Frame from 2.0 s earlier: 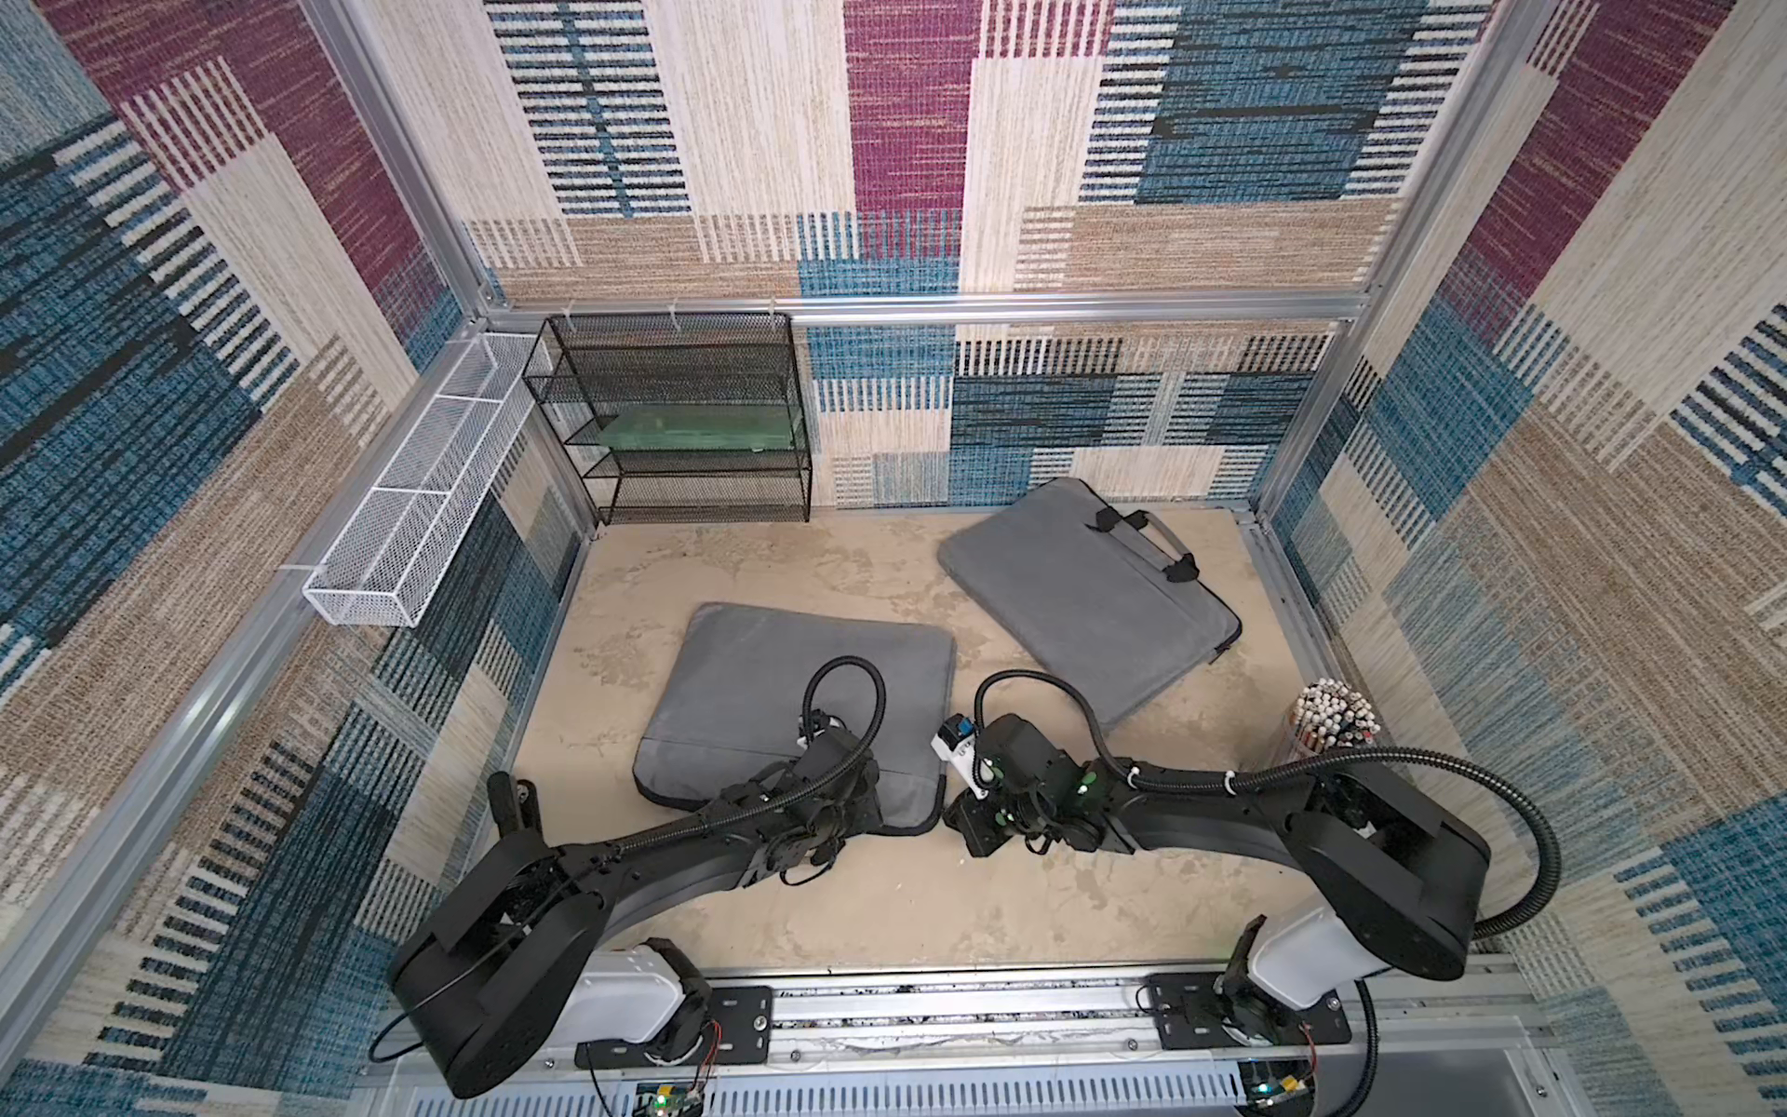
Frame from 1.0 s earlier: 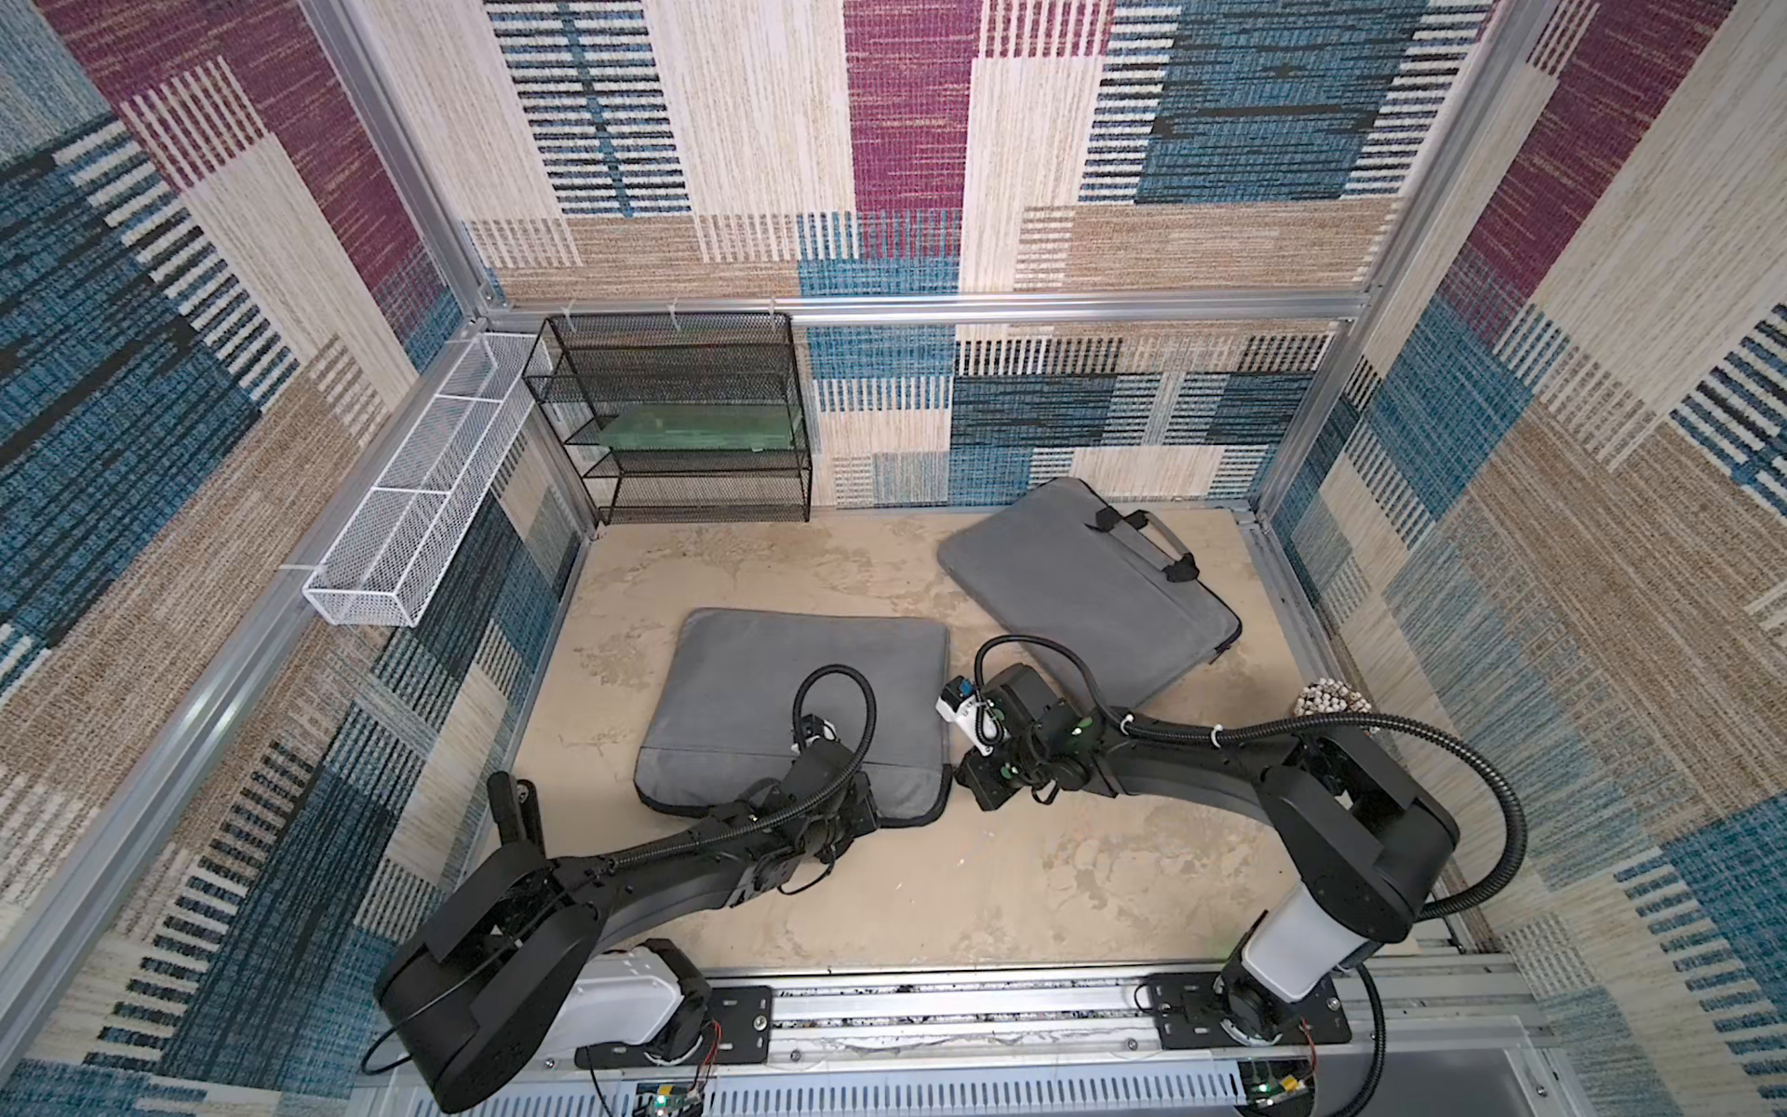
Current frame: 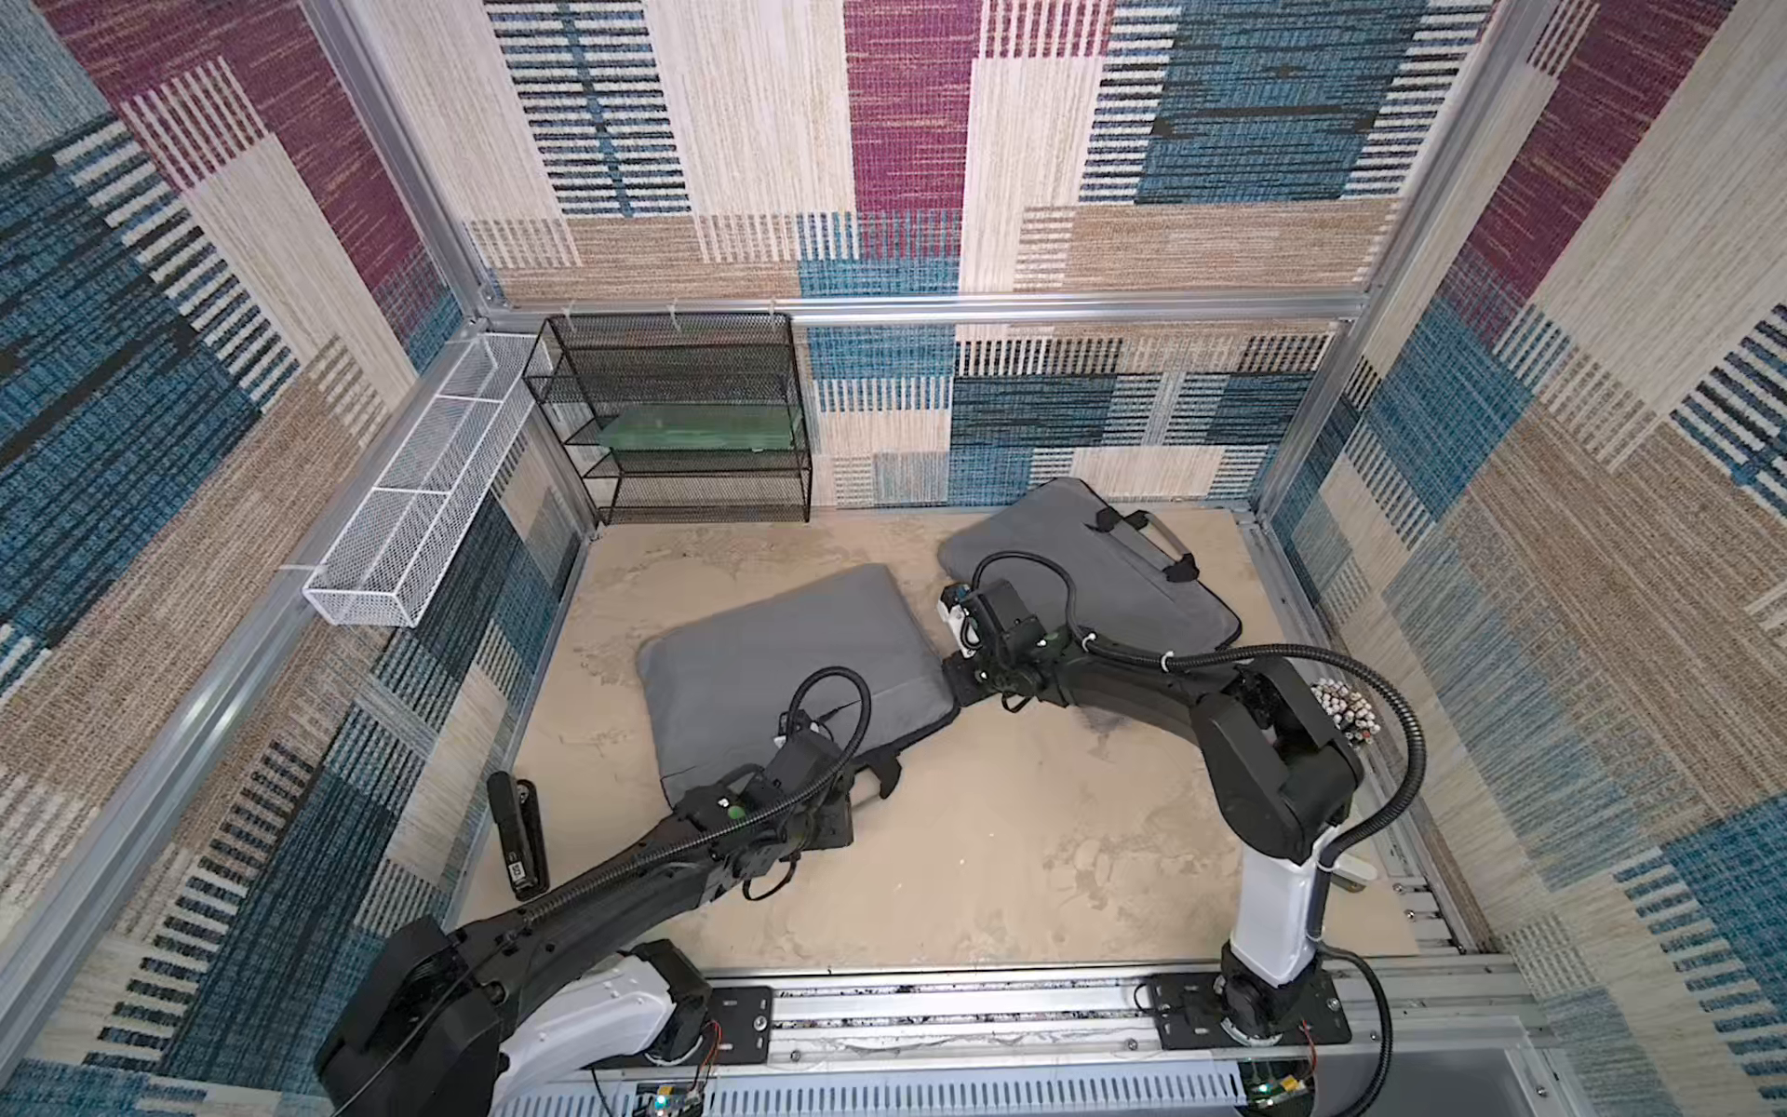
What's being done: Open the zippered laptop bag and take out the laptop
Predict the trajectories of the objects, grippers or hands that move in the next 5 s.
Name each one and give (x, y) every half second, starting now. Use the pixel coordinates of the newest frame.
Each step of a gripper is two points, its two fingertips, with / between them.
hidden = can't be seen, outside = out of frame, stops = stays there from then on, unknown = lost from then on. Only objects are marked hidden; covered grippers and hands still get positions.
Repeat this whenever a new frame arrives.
robot's left gripper: (806, 812)/(849, 808) (828, 792)/(874, 803) (833, 812)/(866, 824) (837, 810)/(858, 818) (868, 769)/(870, 770) (903, 678)/(905, 679) (887, 605)/(889, 605) (897, 557)/(899, 556) stops
robot's right gripper: (950, 675)/(956, 672) (946, 630)/(1006, 614) (1034, 620)/(1102, 619) (1072, 624)/(1139, 631) (1080, 617)/(1144, 628) (1045, 635)/(1097, 647) (972, 659)/(1014, 676) (882, 661)/(918, 678) (864, 676)/(886, 693) (850, 664)/(863, 676) (842, 660)/(844, 663)

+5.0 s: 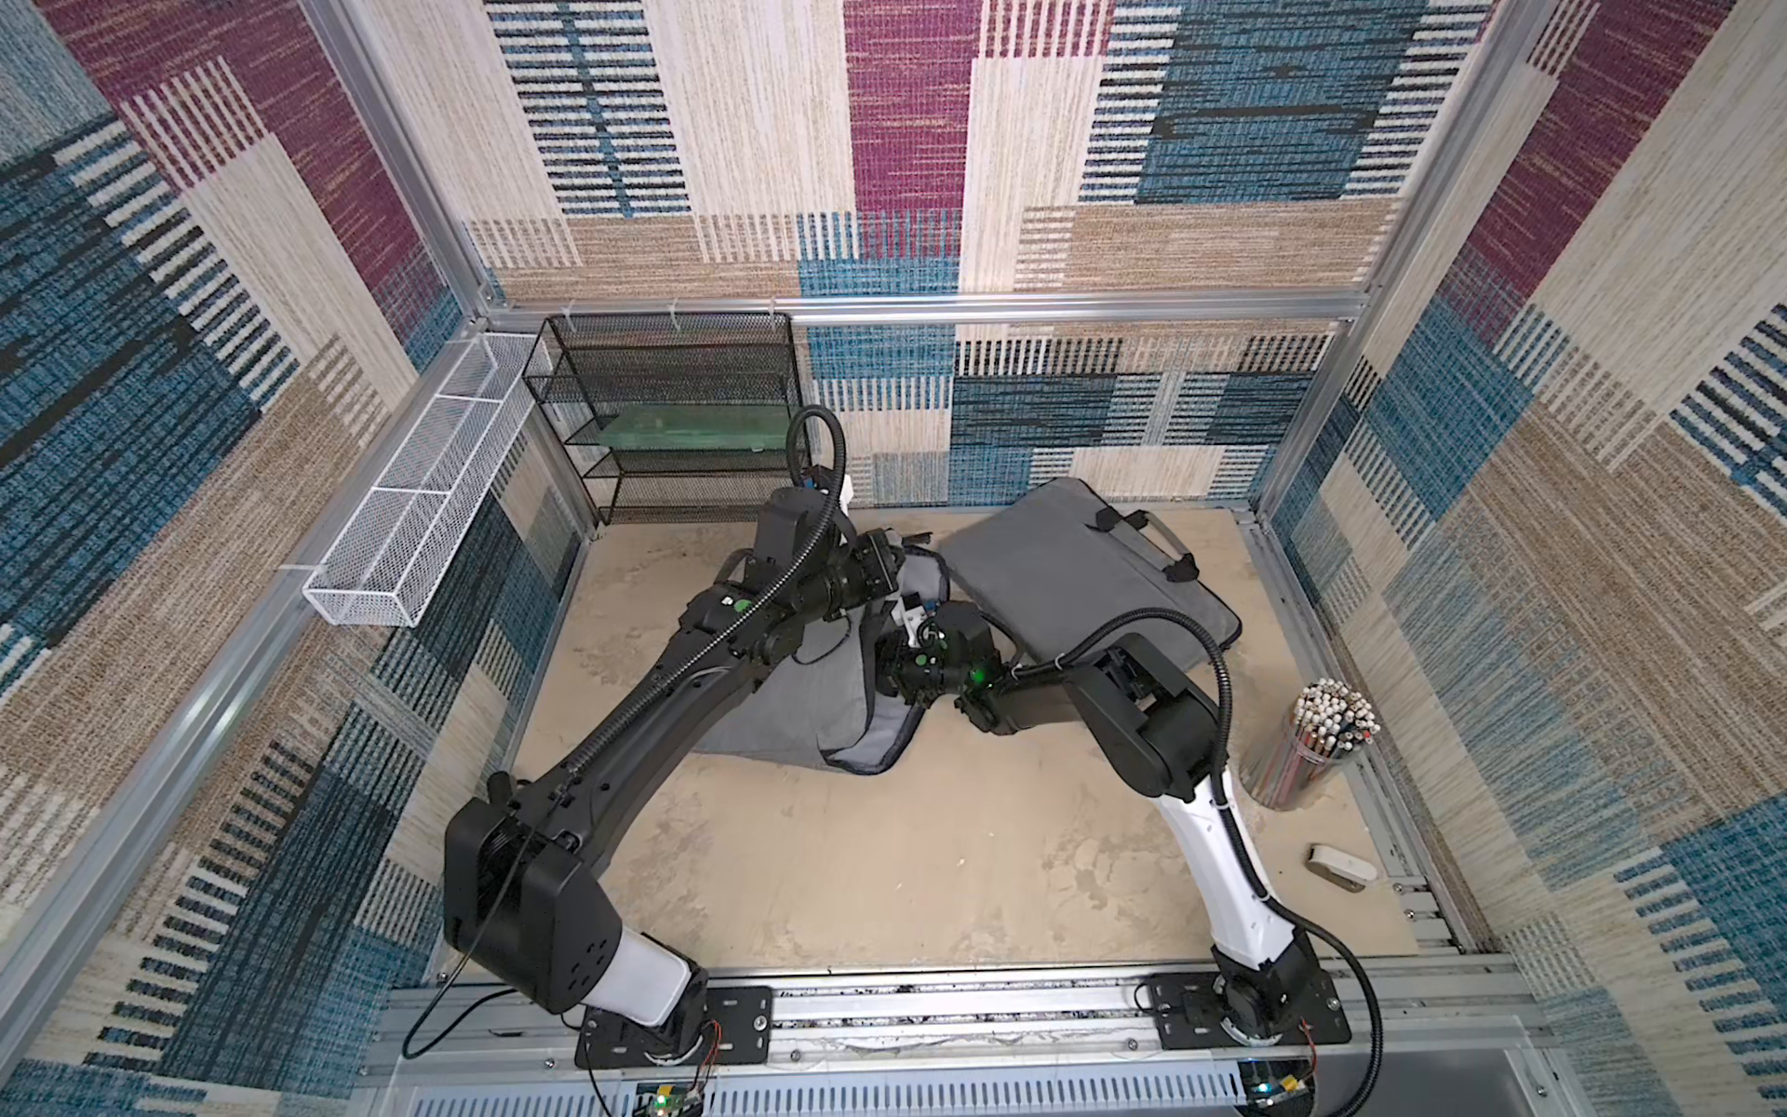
grey zippered laptop bag: (813, 659) (799, 673) (715, 712) (729, 705) (743, 697) (724, 685) (656, 667) stops
silver laptop: hidden hidden (863, 684) (909, 677) (955, 669) (974, 669) (952, 679) (910, 663) (884, 643) (864, 639) (853, 642)
robot's left gripper: (902, 555)/(904, 554) (839, 585)/(841, 584) (805, 600)/(807, 599) (837, 583)/(838, 583) (876, 607)/(877, 608) (811, 643)/(812, 644) (754, 627)/(755, 628) (754, 608)/(755, 610) (759, 586)/(767, 595) (746, 598)/(770, 617) (722, 603)/(768, 614)
robot's right gripper: (842, 660)/(844, 663) (855, 670)/(859, 675) (901, 685)/(904, 690) (963, 675)/(966, 680) (1017, 663)/(1021, 668) (1007, 675)/(1011, 680) (987, 683)/(992, 687) (952, 665)/(957, 669) (929, 633)/(933, 637) (910, 624)/(915, 628) (900, 627)/(911, 634)

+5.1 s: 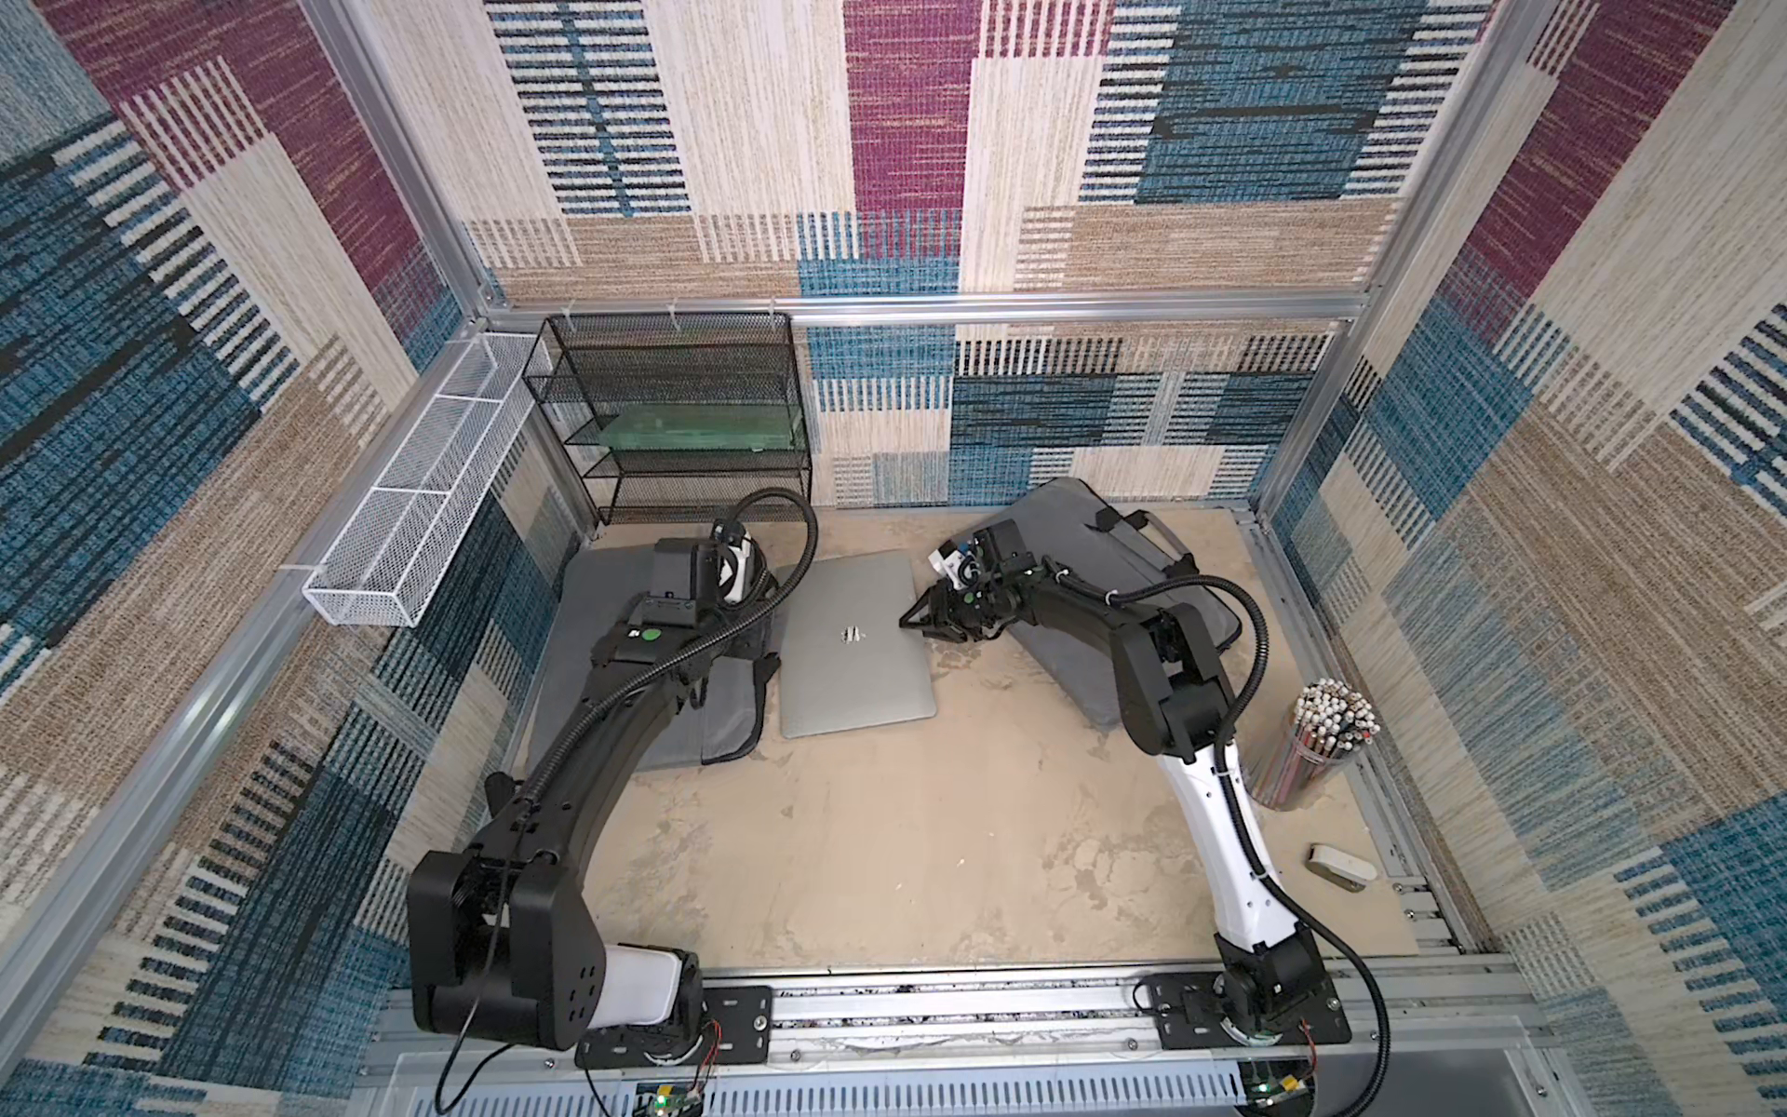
grey bag with black handles: (1089, 595) (1089, 595) (1089, 595) (1089, 595) (1078, 595) (1072, 601) (1066, 606) (1064, 609) (1063, 608) (1055, 608) (1041, 614)
robot's left gripper: (721, 607)/(767, 614) (705, 610)/(775, 597) (778, 640)/(839, 622) (871, 666)/(933, 654) (904, 673)/(963, 664) (917, 675)/(967, 666) (941, 689)/(986, 686) (941, 671)/(986, 674) (958, 682)/(984, 684) (968, 686)/(970, 686) (941, 676)/(943, 676)
robot's right gripper: (903, 623)/(915, 630) (923, 611)/(953, 619) (997, 602)/(1054, 610) (1105, 621)/(1166, 636) (1092, 661)/(1155, 675) (1001, 689)/(1062, 692) (1022, 694)/(1087, 699) (1104, 641)/(1172, 656) (1100, 625)/(1163, 635) (1075, 636)/(1133, 649) (1069, 697)/(1131, 708)

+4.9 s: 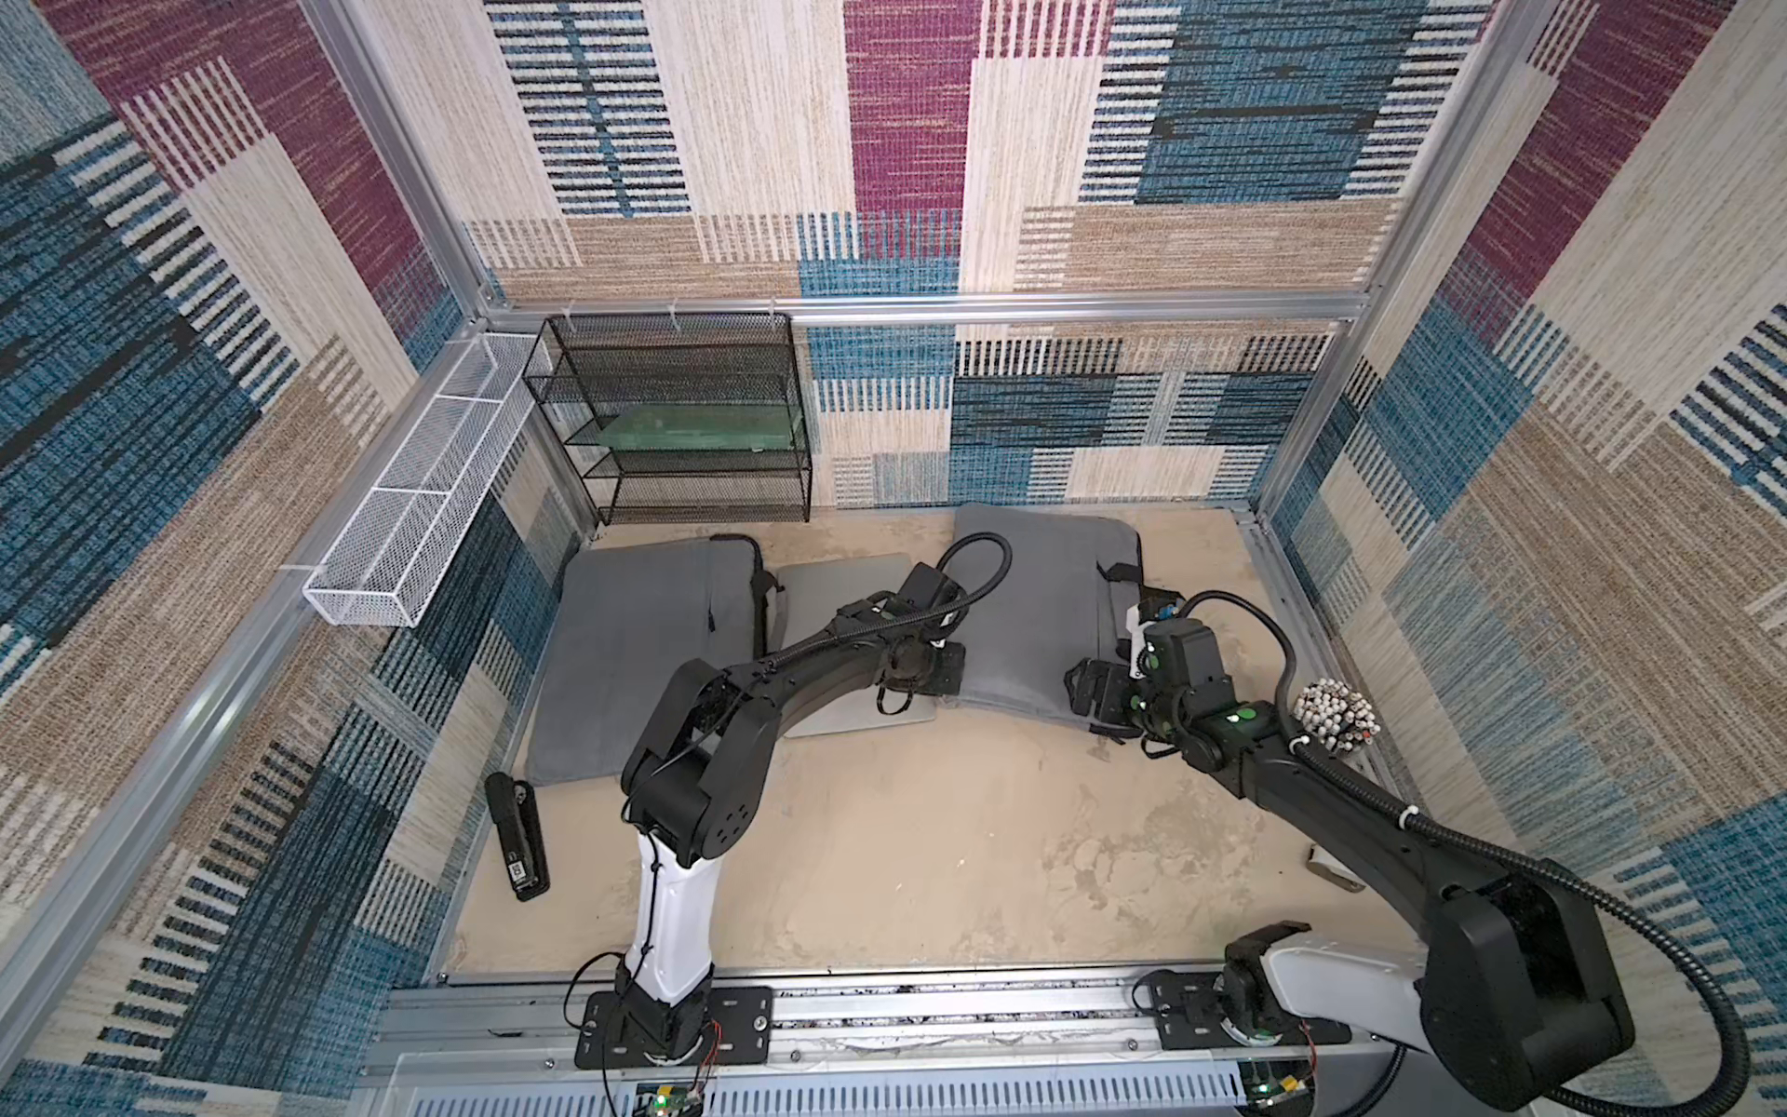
grey bag with black handles: (1044, 614) (1033, 612) (1033, 612) (1033, 609) (1033, 609) (1031, 608) (1029, 606) (1049, 616) (1077, 631) (1086, 630) (1090, 626)
robot's left gripper: (946, 680)/(948, 680) (924, 666)/(926, 667) (924, 667)/(926, 667) (924, 665)/(926, 666) (923, 665)/(925, 665) (922, 664)/(924, 664) (917, 662)/(919, 662) (921, 634)/(923, 634) (925, 621)/(955, 621) (928, 684)/(965, 676) (984, 699)/(1017, 687)
robot's right gripper: (1067, 678)/(1128, 689) (1070, 741)/(1122, 749) (1065, 739)/(1107, 743) (1065, 740)/(1095, 742) (1066, 741)/(1080, 742) (1083, 736)/(1087, 737) (1106, 732)/(1110, 734) (1053, 756)/(1058, 756) (1010, 758)/(1014, 758) (1013, 749)/(1018, 749) (1019, 733)/(1023, 733)

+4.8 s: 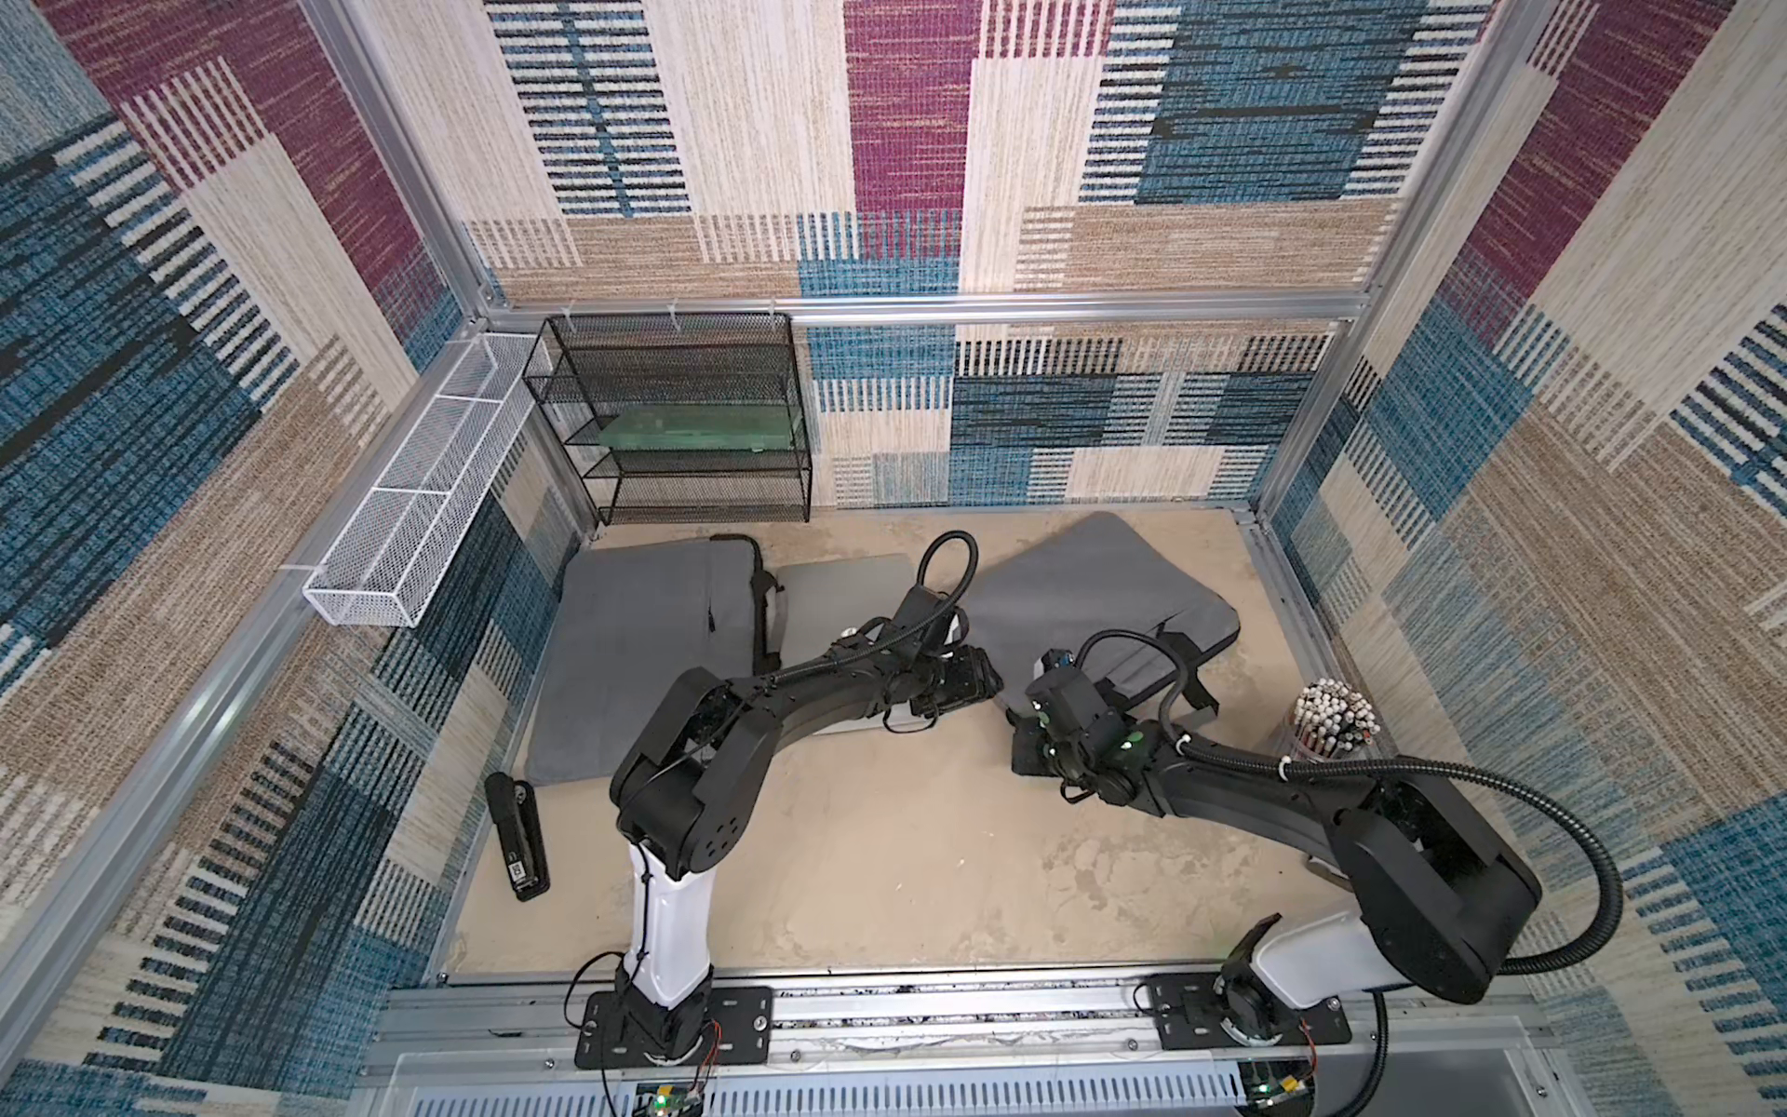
robot's left gripper: (968, 697)/(1002, 685) (990, 703)/(1023, 689) (1007, 695)/(1011, 694) (1008, 688)/(1010, 687) (1000, 683)/(1002, 682) (985, 681)/(987, 680) (984, 681)/(986, 680) (978, 677)/(981, 676) (973, 673)/(975, 672) (961, 667)/(963, 667) (953, 655)/(955, 654)
robot's right gripper: (1019, 739)/(1024, 739) (1016, 727)/(1020, 728) (1020, 730)/(1024, 730) (1033, 728)/(1036, 729) (1034, 731)/(1038, 732) (1040, 749)/(1044, 749) (1047, 745)/(1051, 746) (1058, 739)/(1061, 739) (1066, 730)/(1069, 731) (1069, 722)/(1072, 723) (1068, 714)/(1072, 715)

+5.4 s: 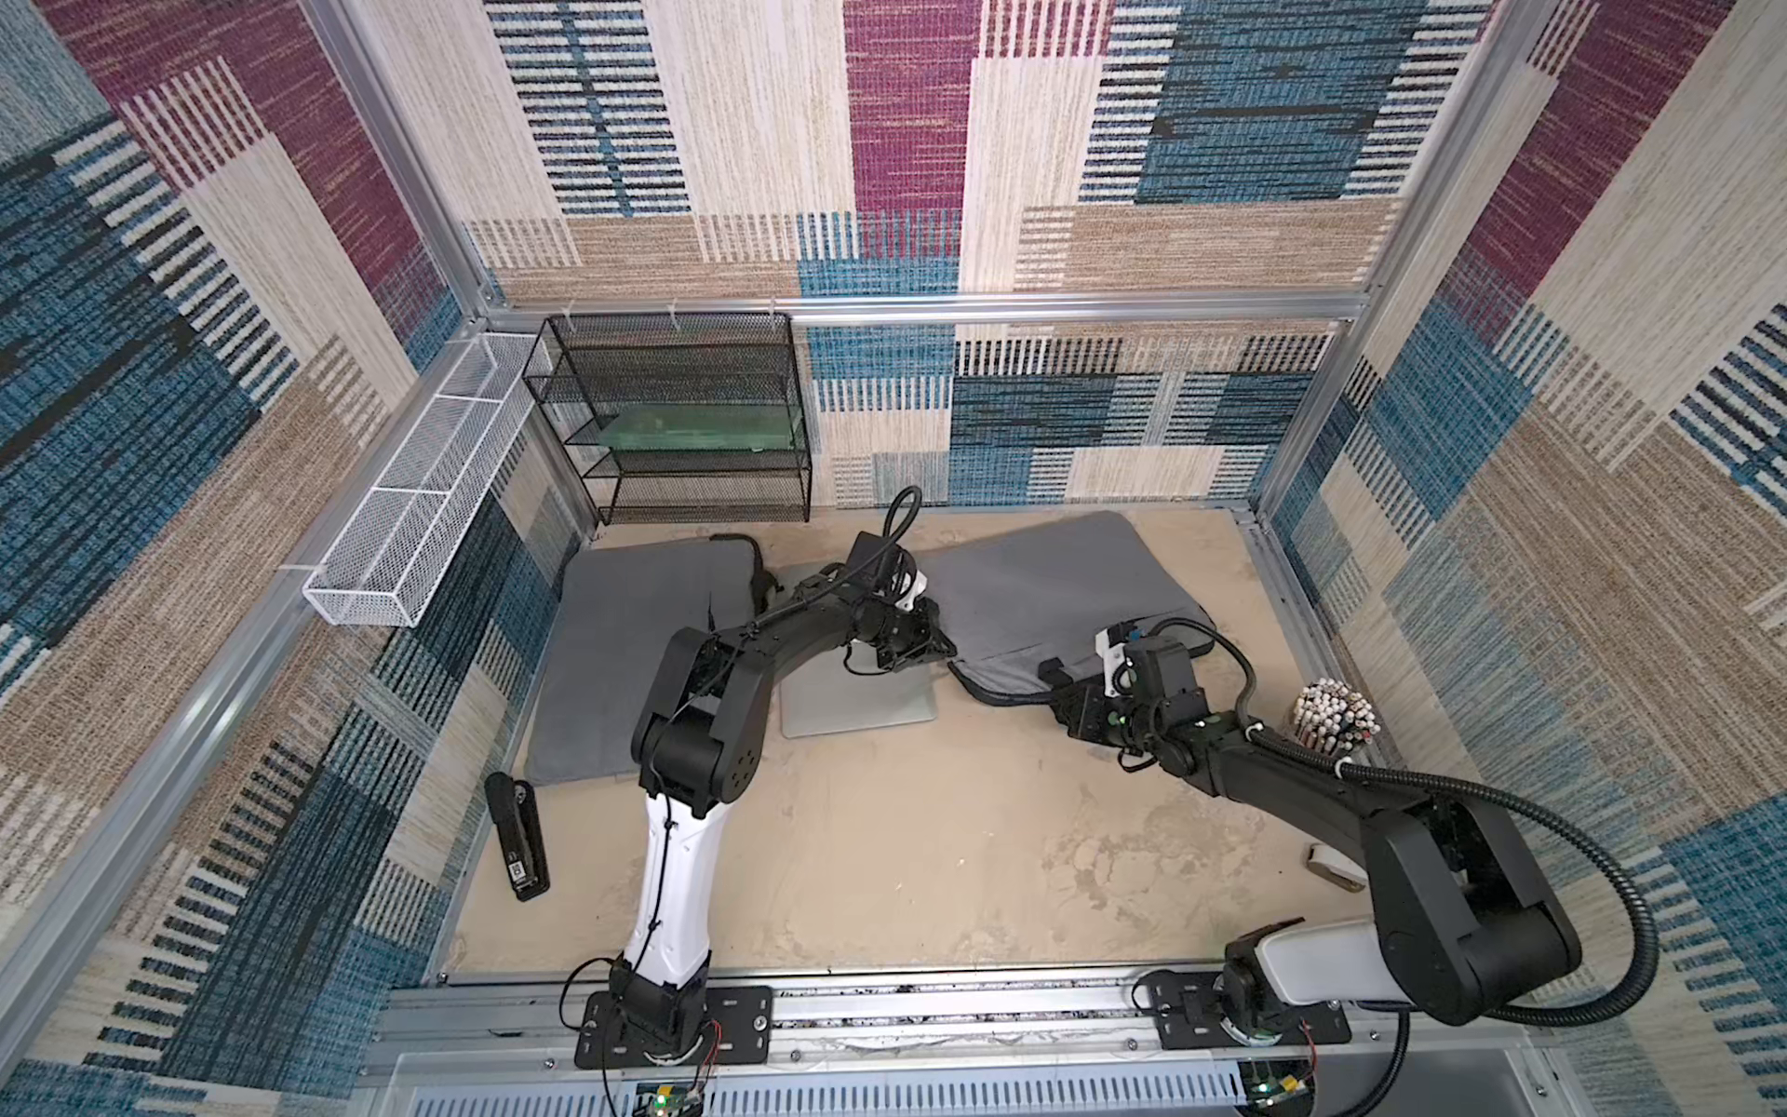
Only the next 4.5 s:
robot's left gripper: (949, 649)/(950, 648) (913, 648)/(933, 639) (931, 714)/(970, 705) (954, 744)/(992, 732) (976, 750)/(994, 745) (972, 727)/(975, 726) (951, 714)/(954, 714) (942, 709)/(945, 708) stops
robot's right gripper: (1067, 711)/(1070, 712) (1057, 747)/(1061, 748) (1044, 743)/(1048, 744) (1040, 757)/(1044, 758) (1036, 760)/(1040, 761) (1038, 751)/(1042, 752) (1050, 743)/(1053, 744) (1062, 740)/(1065, 741) (1074, 738)/(1078, 739) (1085, 737)/(1089, 739)

